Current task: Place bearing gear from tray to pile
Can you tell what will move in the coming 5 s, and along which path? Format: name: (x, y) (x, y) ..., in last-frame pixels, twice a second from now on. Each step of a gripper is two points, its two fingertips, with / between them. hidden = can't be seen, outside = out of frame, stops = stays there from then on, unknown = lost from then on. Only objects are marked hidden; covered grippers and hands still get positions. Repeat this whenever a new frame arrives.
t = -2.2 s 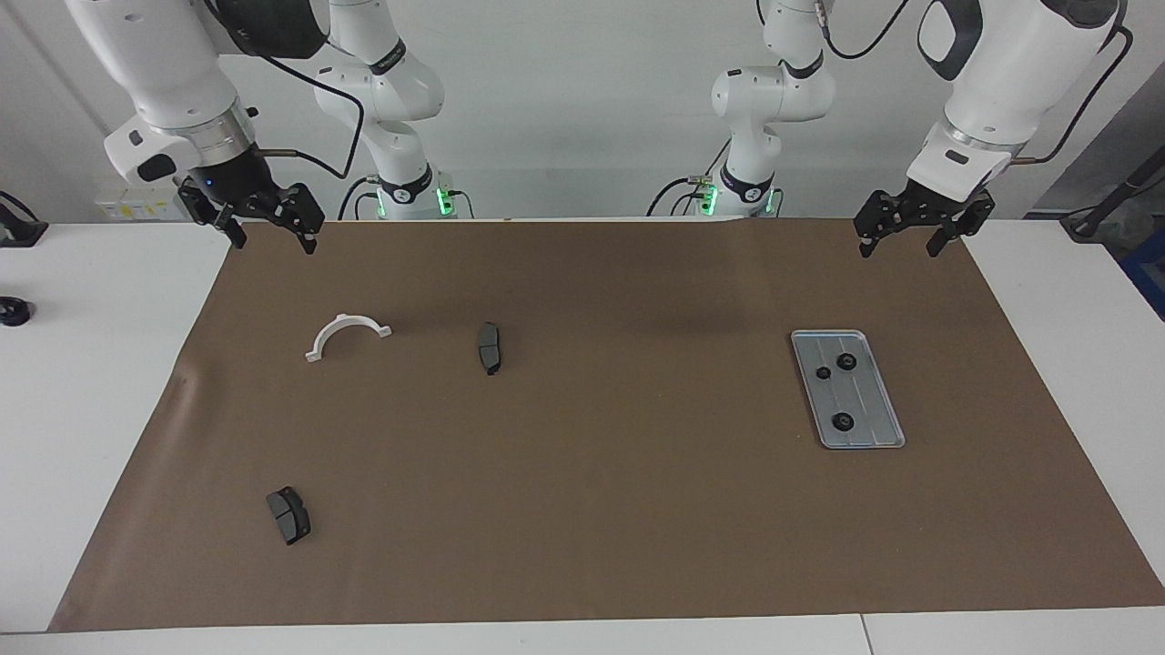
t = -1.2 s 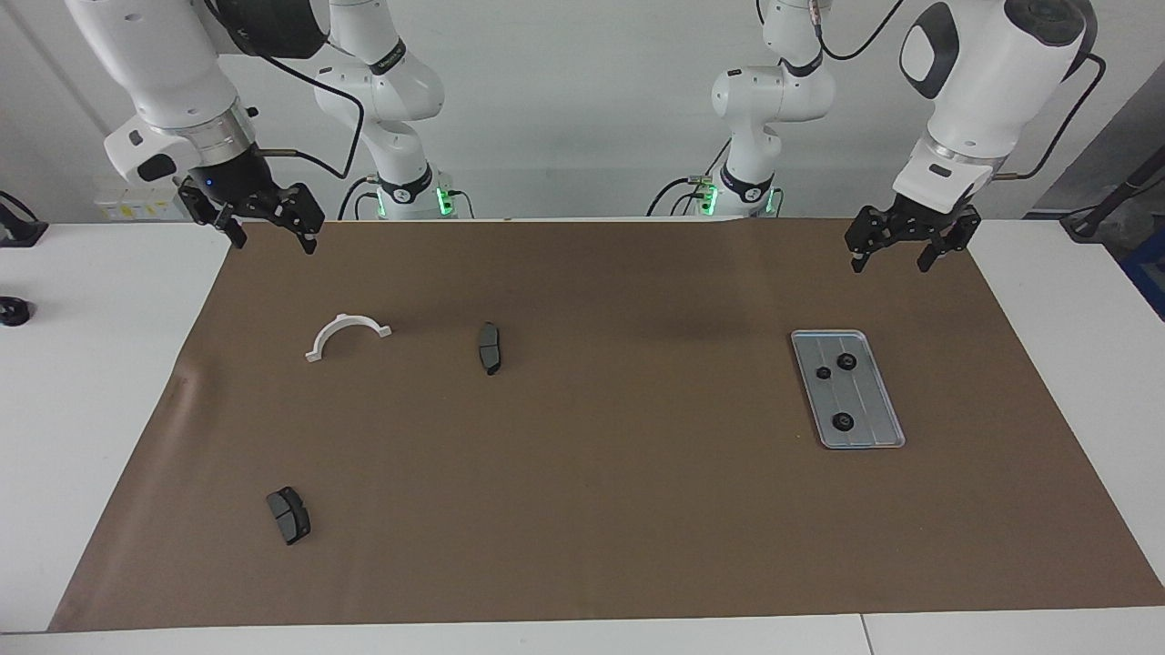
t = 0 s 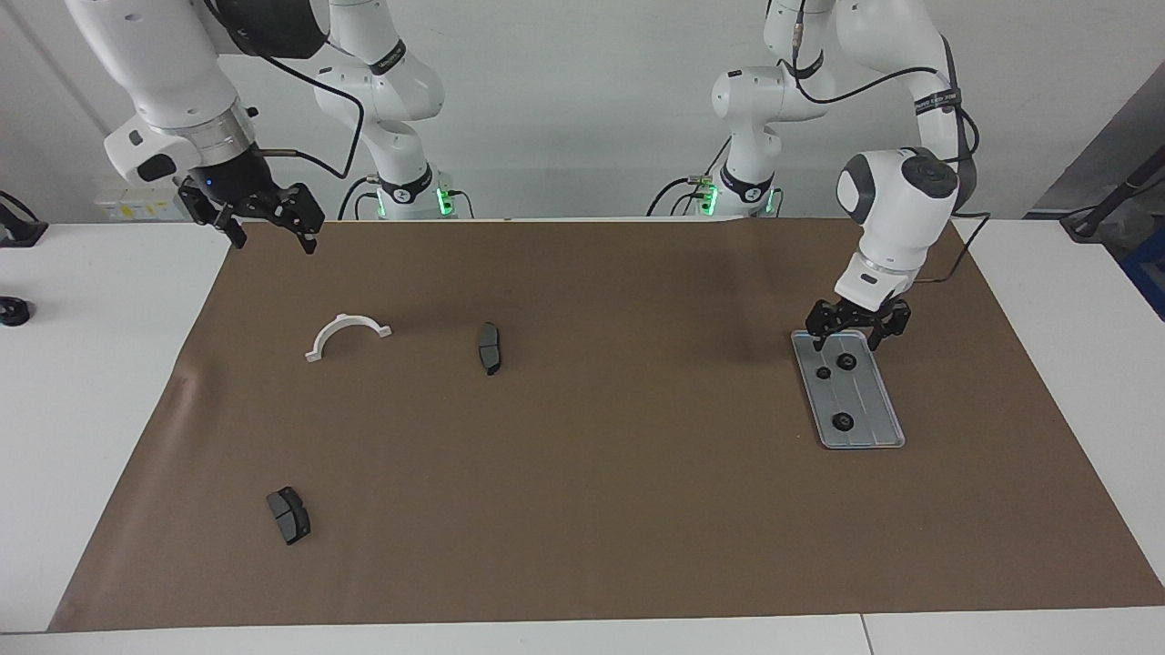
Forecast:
small black bearing gear: (823, 373) (823, 373) (823, 373) (823, 373) (823, 373) (761, 365) (665, 372) (617, 386) (597, 395) stops
robot's left gripper: (818, 348)/(868, 348) (808, 371)/(855, 371) (812, 376)/(843, 375) (812, 374)/(835, 374) (820, 376)/(832, 376) (755, 366)/(768, 367) (658, 369)/(671, 370) (596, 387)/(608, 388) (598, 402)/(617, 403) (653, 411)/(705, 409) (749, 370)/(800, 365)
robot's right gripper: (245, 243)/(310, 249) (245, 243)/(310, 249) (245, 243)/(310, 249) (245, 243)/(310, 249) (245, 243)/(310, 249) (245, 243)/(310, 249) (245, 243)/(310, 249) (245, 243)/(310, 249) (242, 245)/(307, 250) (322, 294)/(385, 294) (489, 368)/(545, 368)

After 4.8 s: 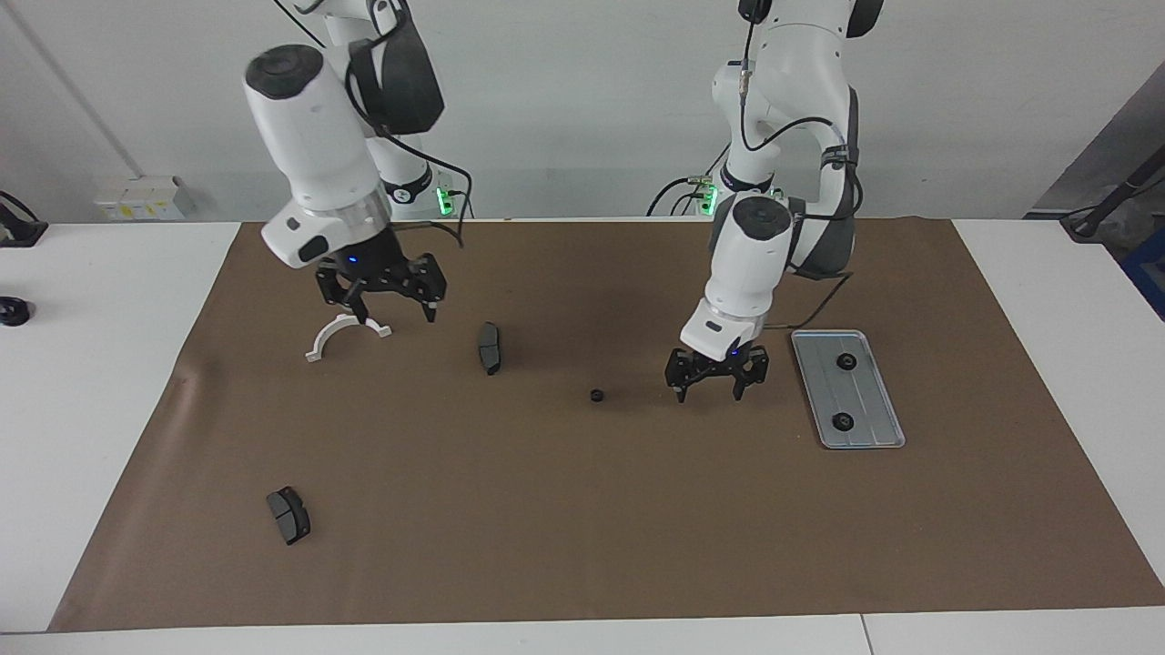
small black bearing gear: (597, 395) (597, 395) (597, 395) (597, 395) (597, 395) (597, 395) (597, 395) (490, 433) (414, 474) (406, 480) (406, 480)
black bearing gear: (846, 362) (846, 362) (846, 362) (846, 362) (846, 362) (846, 362) (846, 362) (846, 362) (827, 387) (739, 419) (669, 433)
robot's left gripper: (715, 383)/(765, 379) (799, 367)/(848, 361) (829, 368)/(876, 362) (833, 366)/(868, 360) (832, 365)/(861, 360) (834, 365)/(862, 361) (835, 365)/(859, 362) (840, 366)/(856, 364) (828, 389)/(847, 387) (722, 422)/(741, 422) (638, 448)/(658, 447)
robot's right gripper: (427, 350)/(486, 349) (554, 388)/(607, 389) (572, 405)/(622, 406) (579, 403)/(611, 403) (582, 397)/(612, 397) (591, 397)/(603, 397) (581, 402)/(593, 402) (446, 446)/(461, 447) (391, 484)/(405, 485) (394, 480)/(415, 481) (382, 449)/(439, 450)

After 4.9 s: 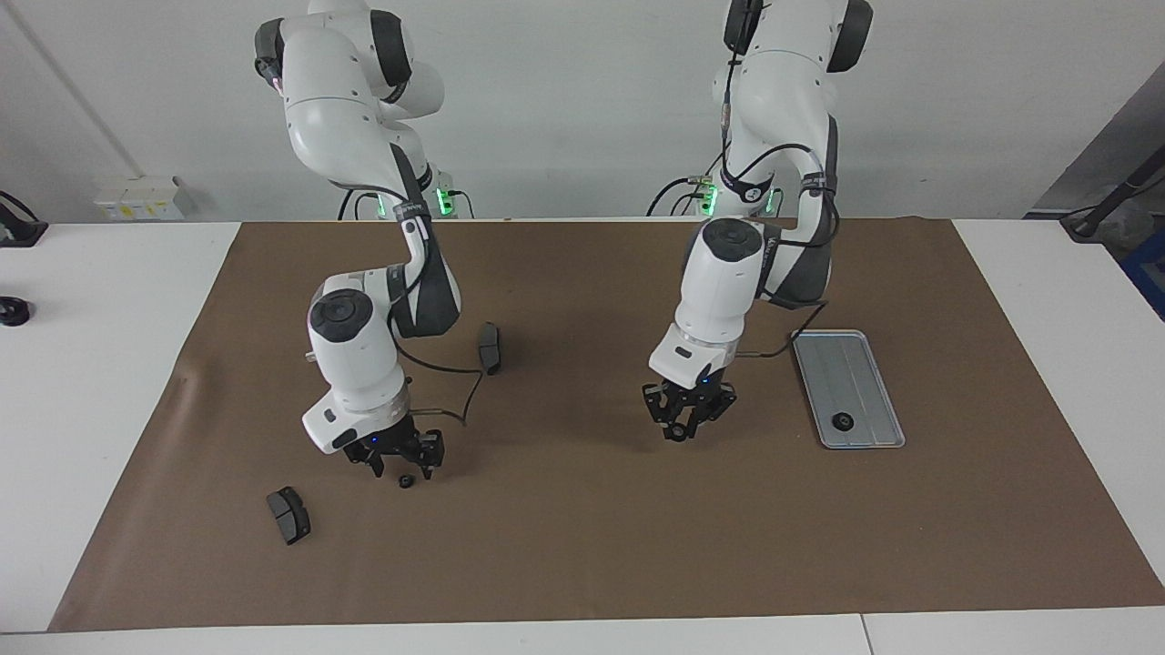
black bearing gear: (675, 431) (617, 448) (598, 457) (595, 458) (595, 458) (595, 458) (595, 458) (595, 458) (595, 458) (590, 458) (554, 457)
robot's left gripper: (642, 445)/(662, 444) (606, 453)/(625, 453) (583, 461)/(616, 461) (650, 448)/(703, 444) (770, 409)/(823, 405) (837, 404)/(889, 400) (826, 422)/(874, 417) (838, 428)/(881, 423) (836, 431)/(865, 428) (840, 426)/(857, 425) (836, 416)/(855, 416)
robot's right gripper: (380, 453)/(436, 455) (420, 423)/(477, 424) (424, 422)/(481, 423) (474, 425)/(531, 421) (562, 452)/(615, 444) (564, 467)/(615, 456) (576, 468)/(609, 461) (582, 466)/(611, 460) (586, 463)/(614, 457) (587, 462)/(606, 458) (515, 458)/(536, 455)

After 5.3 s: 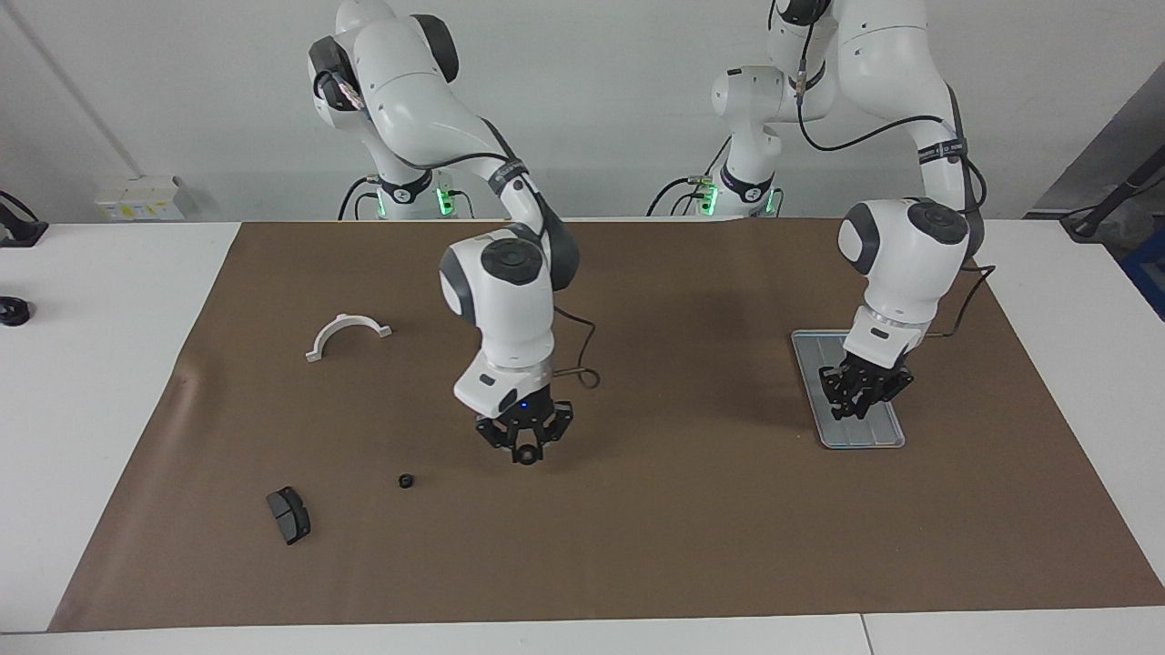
black bearing gear: (526, 455) (360, 440) (343, 438) stops
black bearing gear: (843, 408) (690, 433) (642, 436) (604, 437) (591, 442) stops
robot's left gripper: (780, 428)/(800, 428) (673, 443)/(693, 442) (621, 450)/(641, 450) (591, 444)/(610, 444) (583, 442)/(610, 443) (606, 447)/(657, 445) (694, 401)/(748, 399) (788, 345)/(846, 348) (884, 283)/(946, 286) (900, 250)/(963, 253) (897, 249)/(959, 252)
robot's right gripper: (412, 449)/(434, 446) (340, 441)/(361, 437) (326, 440)/(355, 433) (337, 435)/(393, 423) (382, 427)/(438, 419) (413, 424)/(470, 418) (510, 438)/(565, 434) (564, 441)/(616, 434) (568, 448)/(605, 444) (576, 446)/(604, 442) (580, 445)/(599, 443)

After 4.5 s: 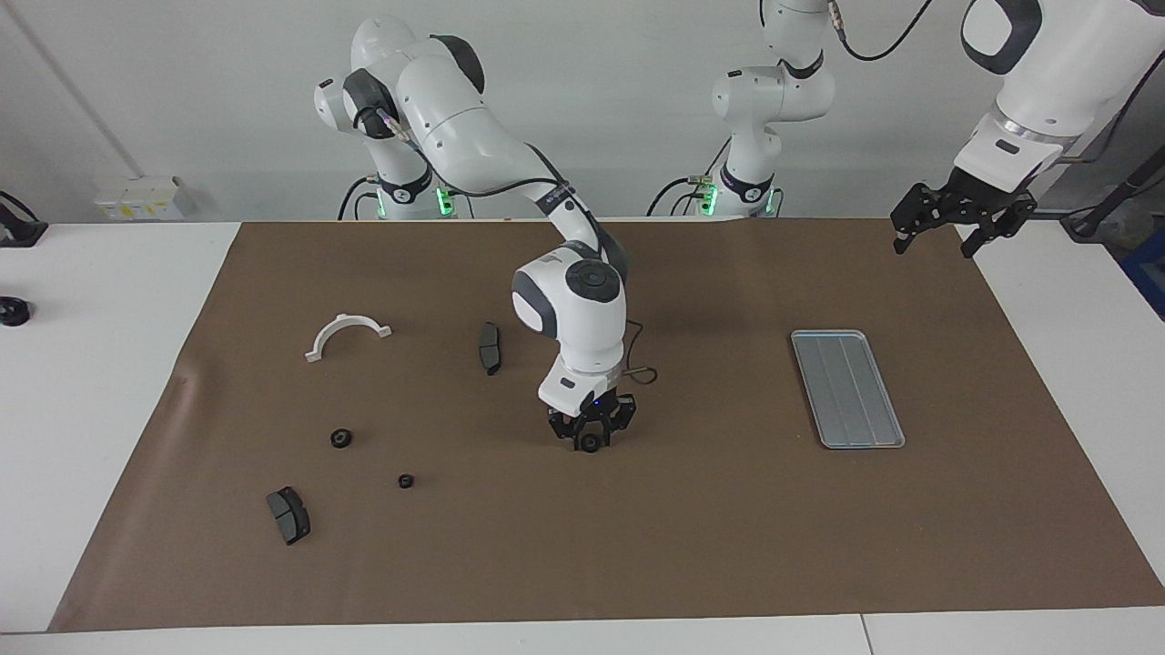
black bearing gear: (590, 442) (583, 442) (574, 441) (534, 430) (407, 397) (395, 390) stops
robot's right gripper: (575, 446)/(604, 442) (580, 445)/(599, 443) (561, 445)/(581, 444) (472, 413)/(494, 412) (383, 401)/(403, 398) (384, 390)/(403, 386) (366, 388)/(418, 386) (305, 349)/(365, 355) (235, 253)/(300, 262) (246, 258)/(311, 264) (236, 257)/(302, 263)

